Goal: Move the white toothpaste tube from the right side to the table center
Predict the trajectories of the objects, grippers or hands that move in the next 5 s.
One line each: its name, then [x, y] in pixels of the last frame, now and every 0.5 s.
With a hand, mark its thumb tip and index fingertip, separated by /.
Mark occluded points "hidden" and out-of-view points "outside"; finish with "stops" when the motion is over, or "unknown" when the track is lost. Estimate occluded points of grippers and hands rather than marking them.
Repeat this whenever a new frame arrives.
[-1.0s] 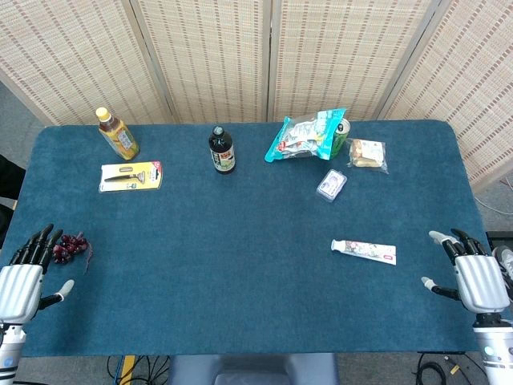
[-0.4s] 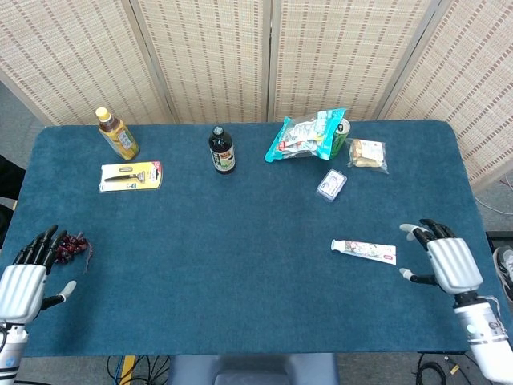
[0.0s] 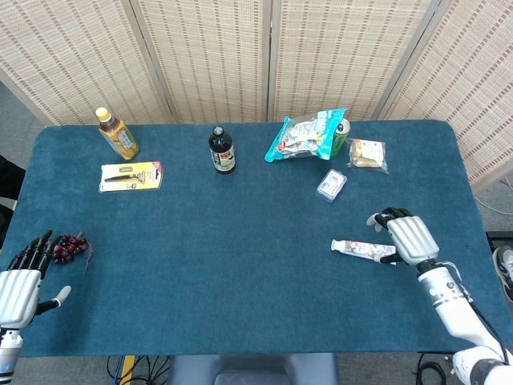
white toothpaste tube: [365, 251] [365, 251] [365, 251] [365, 251] [364, 252] [358, 251] [343, 248] [311, 246] [278, 250] [258, 252] [252, 253]
left robot hand: [70, 287]/[60, 236] [67, 292]/[57, 241] [65, 294]/[55, 244] [64, 295]/[53, 245] [64, 295]/[53, 245] [71, 292]/[63, 240] [85, 275]/[87, 224] [122, 264]/[139, 219] [156, 272]/[183, 234] [175, 283]/[208, 250] [184, 285]/[220, 259]
right robot hand: [377, 259]/[369, 223] [365, 259]/[360, 229] [356, 261]/[351, 233] [352, 260]/[350, 238] [352, 258]/[351, 241] [347, 256]/[346, 241] [334, 252]/[330, 237] [304, 251]/[295, 236] [274, 257]/[262, 243] [254, 259]/[242, 246] [248, 260]/[236, 247]

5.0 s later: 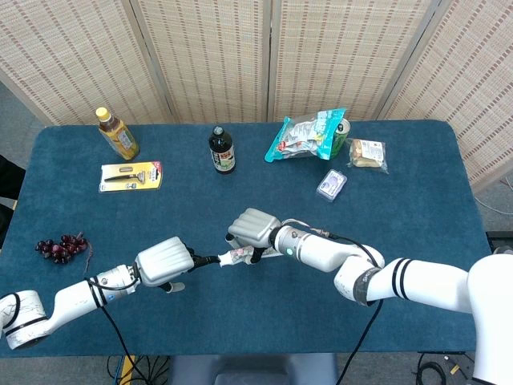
white toothpaste tube: [252, 253] [251, 252] [252, 254] [252, 251] [252, 249] [252, 249] [252, 249] [257, 244] [267, 244] [256, 241] [256, 241]
left robot hand: [184, 286]/[220, 259] [187, 284]/[223, 259] [186, 283]/[221, 258] [184, 282]/[220, 257] [181, 283]/[217, 257] [182, 283]/[217, 257] [185, 283]/[220, 259] [177, 279]/[212, 252] [166, 273]/[200, 244] [166, 271]/[199, 241] [156, 257]/[184, 221]
right robot hand: [248, 260]/[236, 247] [246, 259]/[235, 246] [245, 260]/[234, 247] [246, 259]/[236, 245] [247, 257]/[237, 244] [245, 255]/[237, 242] [242, 255]/[233, 241] [248, 250]/[240, 237] [261, 249]/[252, 237] [273, 249]/[245, 221] [305, 230]/[281, 181]

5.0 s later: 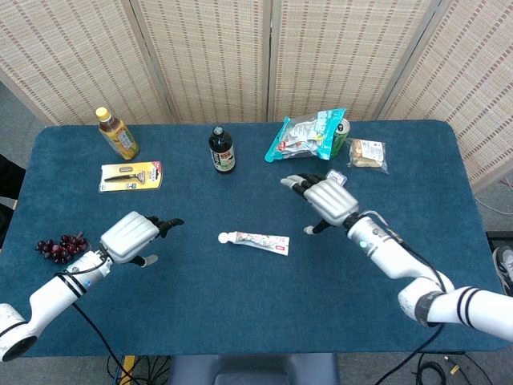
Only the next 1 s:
left robot hand: [156, 257]/[184, 221] [103, 246]/[109, 202] [62, 274]/[52, 229]
right robot hand: [305, 230]/[281, 181] [384, 226]/[381, 170] [436, 260]/[449, 209]

